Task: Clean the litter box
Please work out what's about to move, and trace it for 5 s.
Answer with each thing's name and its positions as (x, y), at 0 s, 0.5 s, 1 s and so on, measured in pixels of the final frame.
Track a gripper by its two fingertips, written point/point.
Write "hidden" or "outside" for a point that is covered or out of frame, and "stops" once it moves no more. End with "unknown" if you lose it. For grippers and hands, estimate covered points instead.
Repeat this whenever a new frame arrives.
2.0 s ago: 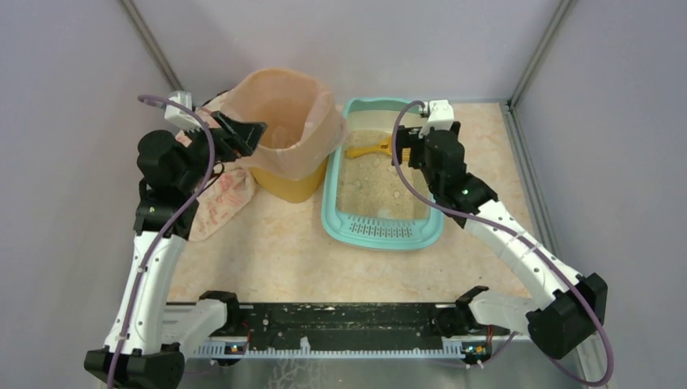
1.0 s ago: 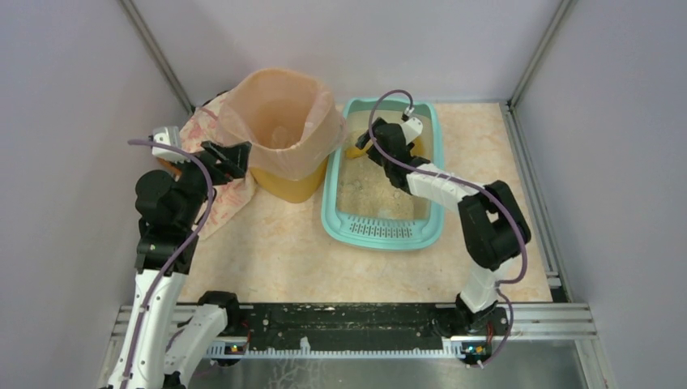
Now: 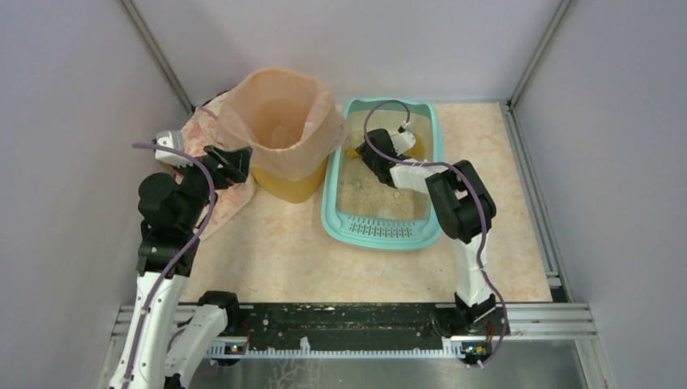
yellow slotted litter scoop: (392, 148) (389, 142) (388, 140) (390, 131) (389, 124) (391, 118) (384, 134) (375, 162) (377, 183) (377, 191) (376, 189)
robot's left gripper: (222, 152)/(249, 147) (223, 153)/(250, 148) (229, 154)/(255, 149) (240, 158)/(262, 153) (271, 159)/(286, 156) (319, 172)/(336, 172) (330, 162)/(349, 165) (346, 131)/(367, 141) (364, 150)/(375, 161) (379, 159)/(379, 159) (377, 159)/(377, 159)
robot's right gripper: (362, 147)/(373, 159) (364, 148)/(366, 150) (366, 152)/(367, 152) (365, 147)/(365, 147) (364, 146)/(364, 147) (368, 146)/(368, 146) (367, 161)/(367, 161) (373, 208)/(373, 207) (378, 226)/(379, 225) (378, 235)/(378, 235) (380, 234)/(381, 233)

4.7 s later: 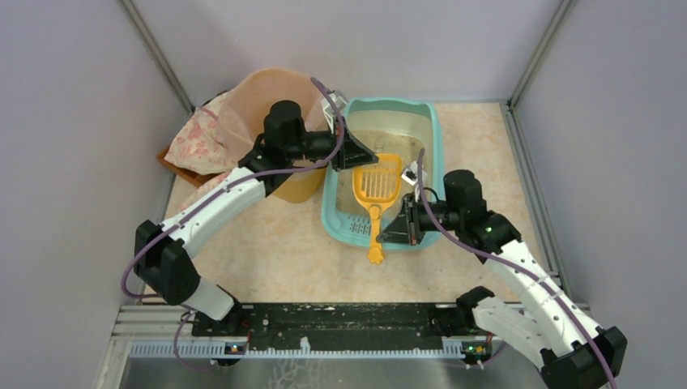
yellow slotted litter scoop: (377, 192) (375, 187) (375, 175) (373, 152) (372, 139) (372, 143) (369, 138) (368, 135) (366, 143) (361, 151) (348, 148)
robot's left gripper: (379, 160)/(379, 160) (374, 156)/(374, 156) (363, 143)/(363, 143) (349, 130)/(349, 130) (341, 117)/(341, 117) (345, 122)/(345, 122) (348, 115)/(348, 115) (343, 109)/(343, 109) (355, 107)/(364, 112) (355, 134)/(359, 141) (342, 122)/(349, 126)
robot's right gripper: (378, 235)/(378, 235) (381, 221)/(384, 218) (400, 195)/(414, 190) (418, 185)/(434, 180) (413, 183)/(429, 177) (406, 179)/(420, 172) (407, 163)/(423, 158) (398, 171)/(400, 169) (396, 177)/(398, 175) (395, 184)/(396, 182) (397, 144)/(412, 134)

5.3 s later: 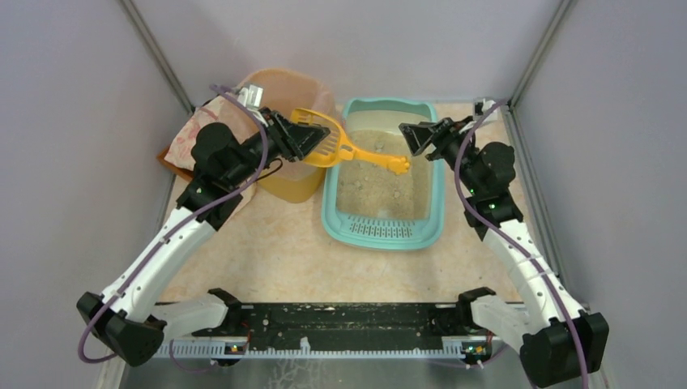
yellow slotted litter scoop: (337, 145) (341, 134) (349, 130) (353, 132) (358, 140) (361, 140) (363, 140) (363, 139) (364, 139) (367, 131) (393, 120)
robot's left gripper: (321, 126)/(328, 128) (326, 120)/(331, 121) (333, 113)/(335, 112) (340, 117)/(341, 115) (347, 131)/(348, 128) (352, 131)/(353, 128) (352, 130)/(353, 127) (352, 130)/(353, 127) (352, 129)/(353, 126) (351, 144)/(359, 139) (314, 155)/(336, 152)
robot's right gripper: (403, 123)/(421, 121) (422, 128)/(440, 122) (410, 144)/(424, 130) (399, 146)/(409, 130) (397, 139)/(404, 129) (387, 140)/(392, 131) (389, 134)/(392, 130) (387, 137)/(391, 131) (389, 135)/(391, 132) (390, 130)/(392, 128) (411, 113)/(415, 112)

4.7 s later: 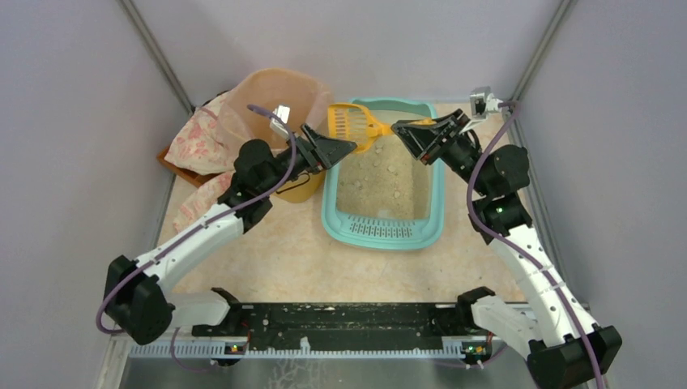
yellow slotted litter scoop: (368, 127) (405, 117) (400, 140) (392, 149) (383, 151) (377, 155) (374, 159) (377, 165) (380, 160) (397, 161) (408, 159)
robot's left gripper: (343, 148)/(355, 143) (303, 157)/(327, 157) (293, 153)/(320, 161) (293, 152)/(320, 162) (295, 153)/(321, 163) (296, 155)/(322, 165) (296, 158)/(323, 167) (297, 161)/(323, 170) stops
robot's right gripper: (394, 123)/(397, 120) (421, 110)/(426, 110) (404, 132)/(408, 133) (402, 132)/(406, 133) (393, 138)/(396, 139) (381, 144)/(383, 146) (384, 149)/(387, 150) (392, 151)/(394, 153) (396, 146)/(398, 148) (429, 154)/(429, 156) (438, 153)/(438, 155)

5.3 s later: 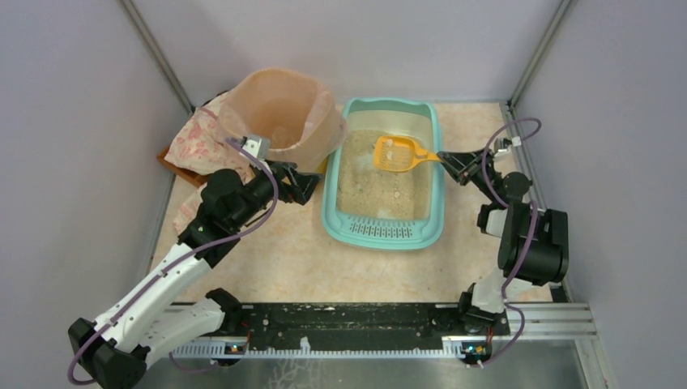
yellow slotted litter scoop: (407, 155) (404, 161) (397, 167) (397, 171) (403, 149) (381, 113) (330, 89) (300, 106) (287, 110) (312, 114) (380, 95)
robot's left gripper: (298, 165)/(322, 174) (298, 165)/(322, 174) (292, 170)/(315, 179) (278, 170)/(305, 177) (273, 169)/(301, 176) (255, 171)/(285, 173) (241, 175)/(273, 174) (219, 184)/(252, 180) (225, 181)/(257, 180) (228, 180)/(260, 180) (236, 182)/(267, 182)
robot's right gripper: (440, 152)/(439, 154) (435, 157)/(435, 160) (432, 161)/(433, 163) (428, 166)/(428, 168) (435, 147)/(436, 149) (421, 105)/(421, 107) (361, 75)/(362, 77) (323, 92)/(325, 93) (292, 101)/(296, 99) (293, 103)/(297, 99) (369, 59)/(374, 57)

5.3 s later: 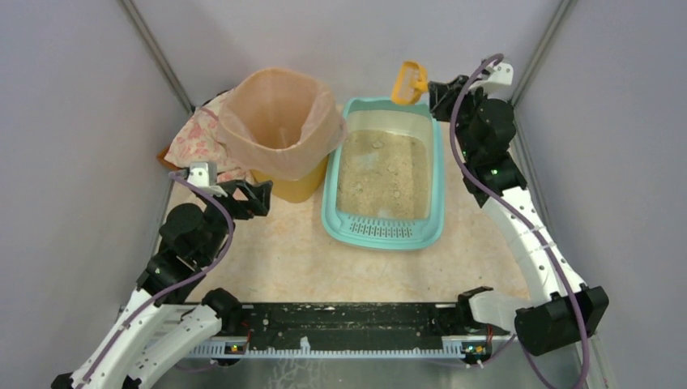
yellow slotted litter scoop: (418, 85) (405, 123) (397, 149) (397, 138) (386, 136) (375, 137) (368, 140) (367, 145) (370, 150) (378, 150) (384, 149)
robot's right gripper: (431, 83)/(436, 84) (408, 136)/(412, 137) (407, 139)/(410, 141) (410, 130)/(413, 132) (398, 126)/(401, 128) (382, 130)/(385, 132) (377, 138)/(379, 140) (376, 146)/(379, 148) (380, 149)/(383, 151) (388, 145)/(391, 147) (407, 149)/(409, 151)

